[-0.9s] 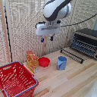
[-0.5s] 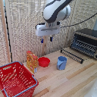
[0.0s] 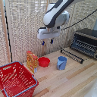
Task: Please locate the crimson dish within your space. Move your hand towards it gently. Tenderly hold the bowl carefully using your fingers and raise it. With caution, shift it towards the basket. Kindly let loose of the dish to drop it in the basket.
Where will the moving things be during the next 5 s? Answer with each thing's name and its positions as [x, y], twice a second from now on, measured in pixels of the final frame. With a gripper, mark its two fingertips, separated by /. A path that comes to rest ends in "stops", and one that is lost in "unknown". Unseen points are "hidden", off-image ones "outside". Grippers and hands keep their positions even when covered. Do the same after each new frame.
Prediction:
red bowl: [44, 62] [44, 62] [44, 62] [44, 62] [44, 62] [43, 61] [42, 56] [43, 45] [40, 37] [32, 39] [22, 48]
gripper: [51, 43]/[44, 44] [51, 49]/[44, 50] [51, 56]/[43, 57] [51, 59]/[44, 60] [51, 61]/[45, 62] [49, 62]/[47, 62] [48, 56]/[48, 56] [49, 44]/[48, 45] [47, 36]/[47, 36] [39, 38]/[39, 38] [31, 46]/[30, 46]

